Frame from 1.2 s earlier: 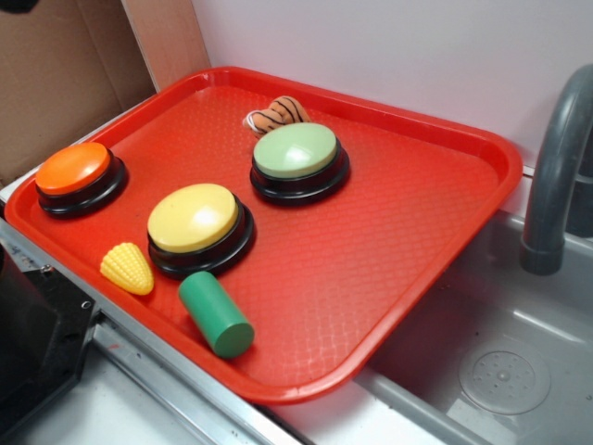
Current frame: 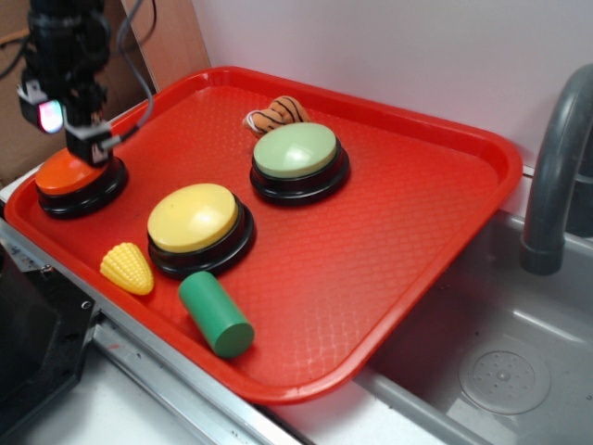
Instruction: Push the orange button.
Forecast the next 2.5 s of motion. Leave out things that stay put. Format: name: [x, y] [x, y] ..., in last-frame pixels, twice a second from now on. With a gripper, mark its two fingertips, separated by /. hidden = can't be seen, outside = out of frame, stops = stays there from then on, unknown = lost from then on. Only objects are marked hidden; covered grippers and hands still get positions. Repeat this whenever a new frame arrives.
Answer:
robot's right gripper: [47, 123]/[90, 151] [67, 160]/[105, 190] [48, 123]/[85, 153] [30, 79]/[70, 109] [53, 59]/[93, 92] [51, 42]/[90, 75]

